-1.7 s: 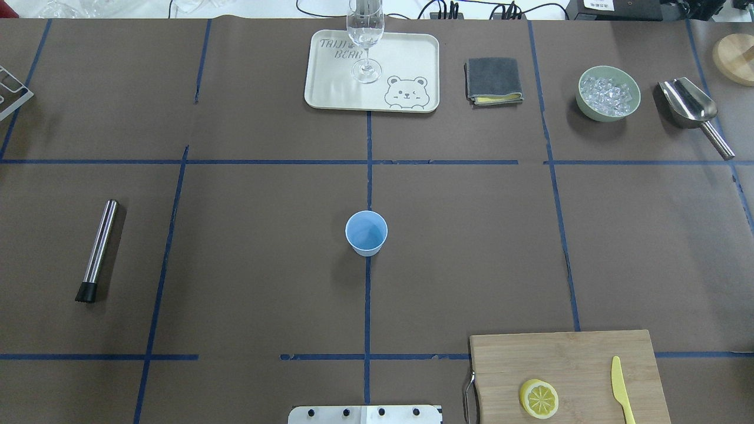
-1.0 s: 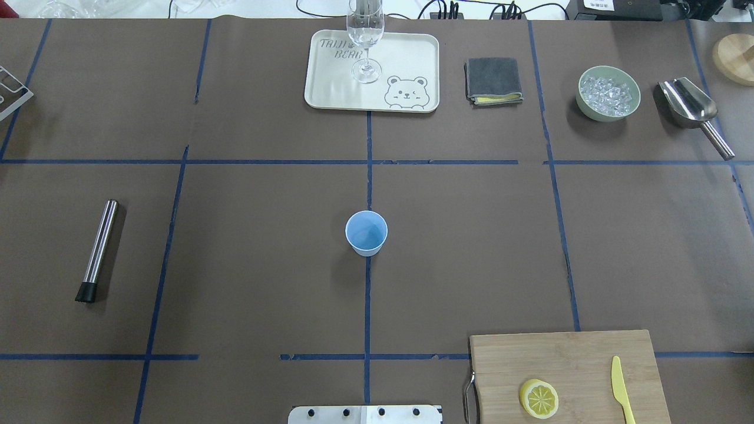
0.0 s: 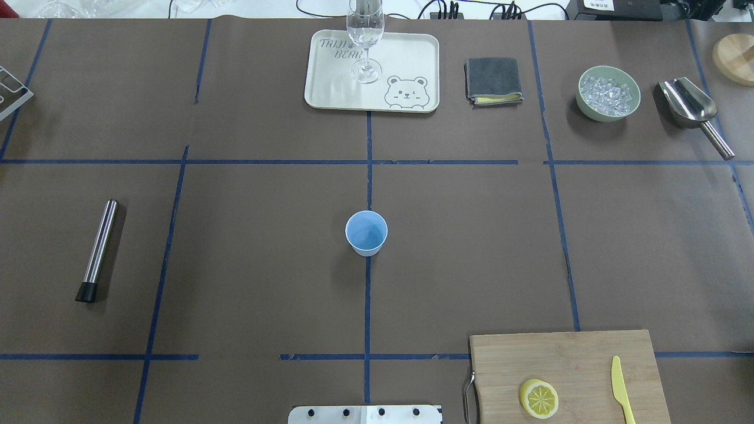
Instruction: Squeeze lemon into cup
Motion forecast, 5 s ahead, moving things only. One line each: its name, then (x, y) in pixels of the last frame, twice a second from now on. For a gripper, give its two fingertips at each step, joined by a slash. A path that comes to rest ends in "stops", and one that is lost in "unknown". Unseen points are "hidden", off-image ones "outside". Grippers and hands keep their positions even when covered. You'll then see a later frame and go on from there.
robot's right gripper: outside outside (697, 234)/(741, 239) (615, 292)/(663, 299) (559, 355)/(608, 359) (536, 403)/(585, 407) (522, 407)/(570, 412) (522, 407)/(569, 411) (519, 405)/(563, 409) (520, 402)/(562, 406) (526, 395)/(554, 399)

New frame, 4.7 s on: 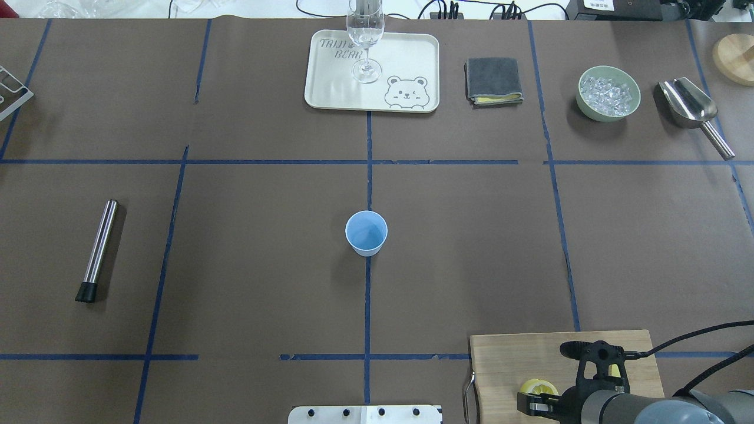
lemon slice: (540, 399) (539, 389) (538, 380) (537, 370) (472, 319) (396, 261) hidden (366, 226) (366, 230) (367, 235) (368, 237)
robot's right gripper: (523, 399)/(559, 403) (527, 392)/(553, 395) (528, 386)/(554, 390) (524, 376)/(552, 382) (454, 321)/(481, 329) (382, 255)/(408, 266) (350, 224)/(375, 236) (352, 221)/(378, 233) (352, 224)/(379, 237) (349, 225)/(382, 241) (363, 223)/(404, 244)

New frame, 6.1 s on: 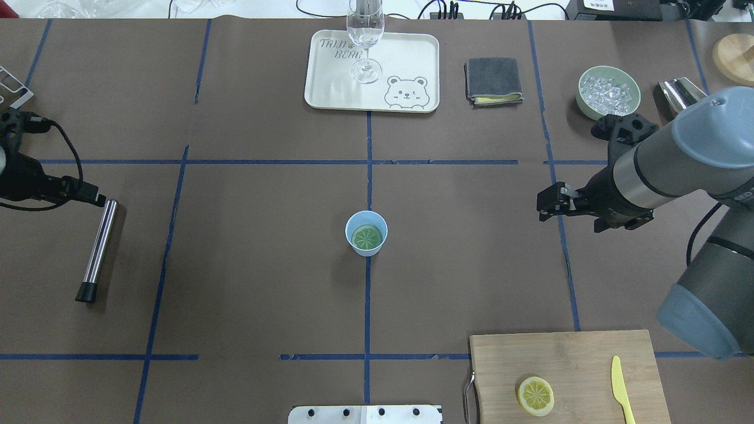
steel muddler with black tip: (98, 251) (98, 251) (98, 251) (115, 238) (139, 221) (177, 201) (283, 172) (341, 149) (356, 167) (357, 160) (364, 166)
robot's left gripper: (61, 198)/(100, 201) (83, 212)/(121, 214) (92, 220)/(124, 222) (105, 223)/(117, 223) (116, 206)/(129, 207) (188, 165)/(201, 166) (292, 140)/(306, 143) (343, 110)/(357, 116) (347, 142)/(361, 147) (350, 129)/(366, 133) (358, 137)/(374, 142)
robot's right gripper: (540, 218)/(590, 228) (572, 219)/(622, 228) (574, 219)/(623, 228) (577, 218)/(627, 228) (580, 216)/(629, 226) (583, 215)/(633, 226) (590, 212)/(640, 223) (601, 208)/(652, 220) (607, 207)/(658, 220) stops

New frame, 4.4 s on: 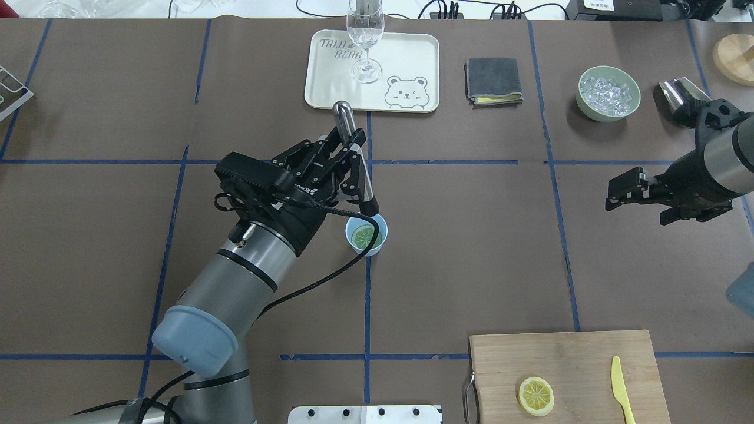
steel muddler with black tip: (356, 159) (362, 165) (366, 175) (367, 189) (367, 200) (367, 207) (372, 201) (366, 172) (303, 142) (212, 148) (144, 197)
robot's left gripper: (346, 129)/(362, 134) (359, 136)/(374, 141) (362, 152)/(377, 157) (362, 162)/(377, 168) (359, 177)/(373, 182) (360, 185)/(374, 191) (365, 180)/(380, 186) (364, 133)/(382, 141) (290, 107)/(308, 115) (210, 105)/(224, 114) (135, 153)/(147, 160)
robot's right gripper: (608, 207)/(659, 220) (608, 207)/(659, 219) (608, 207)/(659, 220) (608, 208)/(659, 220) (609, 208)/(660, 221) (610, 209)/(660, 221) (610, 208)/(661, 221) (617, 211)/(668, 225) (628, 214)/(680, 229) stops

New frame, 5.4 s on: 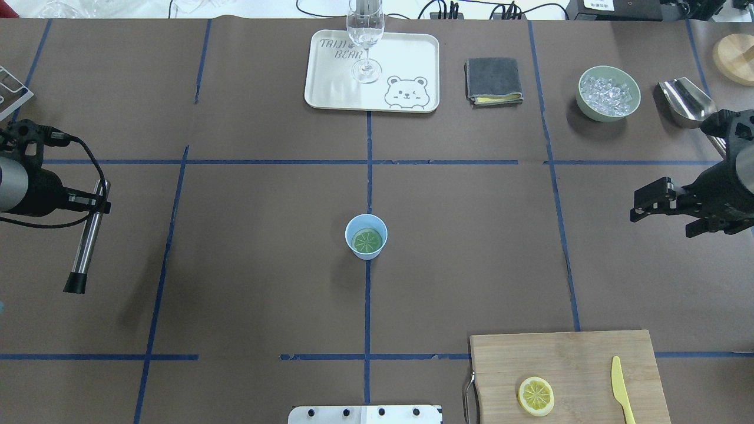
steel muddler with black tip: (88, 237) (97, 242) stops
robot's left gripper: (95, 204)/(108, 206) (97, 214)/(111, 213) (102, 209)/(116, 210) (103, 209)/(116, 210) (101, 211)/(115, 212) (102, 213)/(115, 214) (103, 213)/(116, 214) (99, 213)/(119, 215) (86, 200)/(122, 203) (0, 157)/(47, 168) outside
robot's right gripper: (633, 218)/(685, 232) (634, 218)/(687, 232) (637, 219)/(689, 233) (637, 219)/(689, 233) (637, 219)/(690, 233) (637, 219)/(690, 233) (637, 219)/(689, 234) (637, 219)/(689, 233) (651, 216)/(704, 229) (729, 190)/outside outside

